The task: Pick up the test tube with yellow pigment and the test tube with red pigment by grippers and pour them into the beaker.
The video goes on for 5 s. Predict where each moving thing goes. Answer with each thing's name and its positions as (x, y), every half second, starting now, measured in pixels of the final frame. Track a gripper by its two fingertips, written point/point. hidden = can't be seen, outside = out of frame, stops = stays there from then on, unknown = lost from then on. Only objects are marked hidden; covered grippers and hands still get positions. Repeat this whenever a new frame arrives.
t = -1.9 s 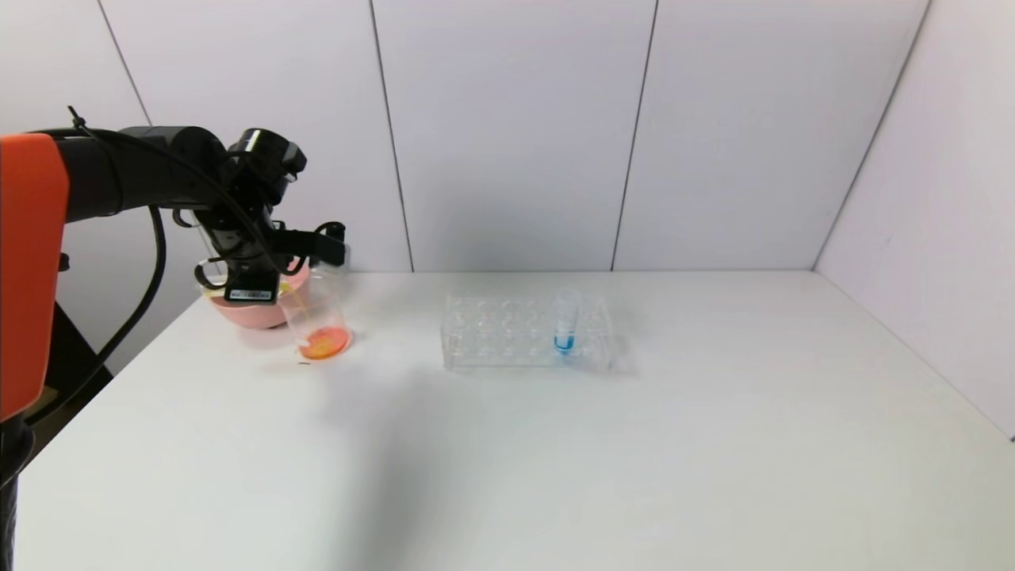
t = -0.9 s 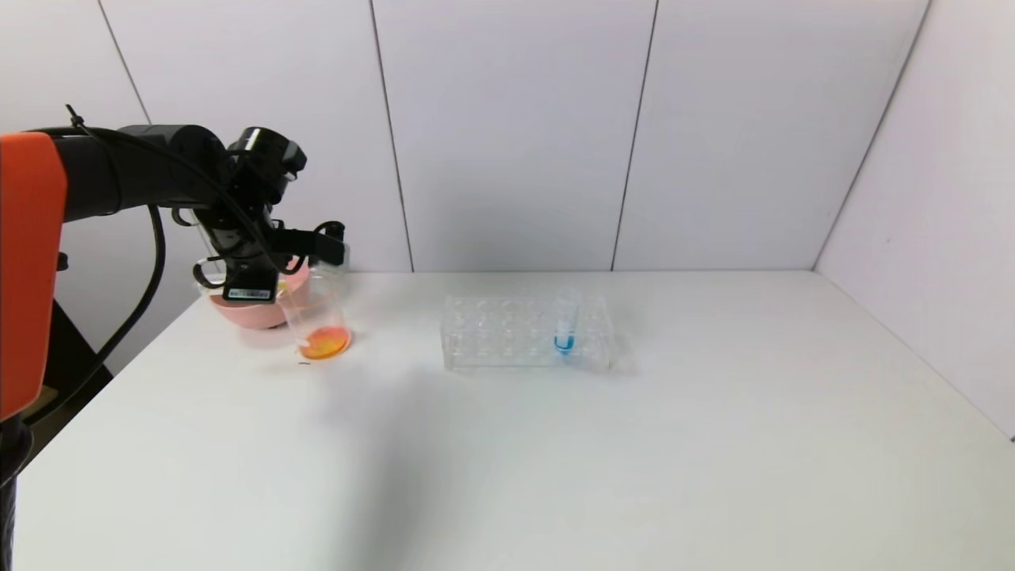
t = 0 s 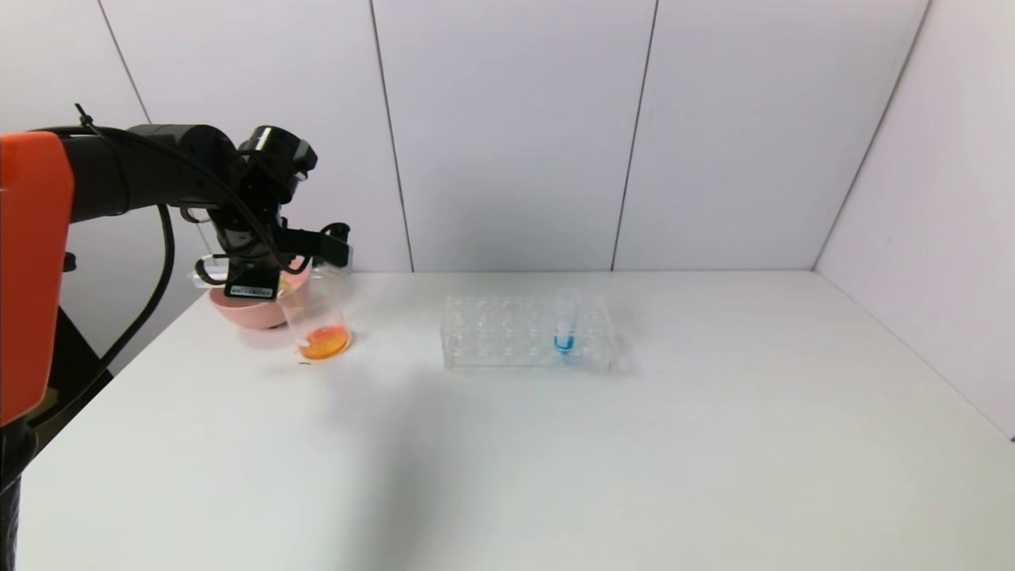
test tube with yellow pigment: (274, 268) (274, 267) (274, 267) (271, 254) (256, 210) (239, 155) (247, 190) (243, 230) (249, 245) (270, 283) (276, 293)
robot's left gripper: (265, 270)/(263, 284) (261, 268)/(258, 283) (265, 268)/(261, 283) (262, 261)/(260, 276) (258, 228)/(266, 241) (234, 146)/(251, 153) (240, 182)/(257, 183) (233, 218)/(249, 218) (242, 232)/(258, 231) (227, 231)/(278, 229) (192, 192)/(265, 189)

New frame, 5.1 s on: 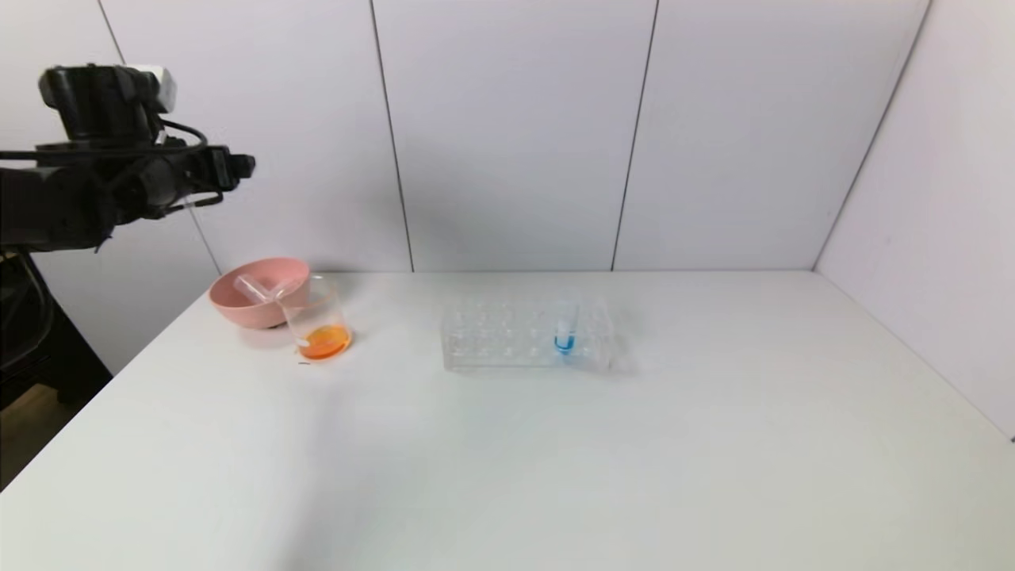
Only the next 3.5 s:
robot's left gripper: (170, 165)/(249, 162) (30, 9)/(150, 4) outside outside outside outside stops

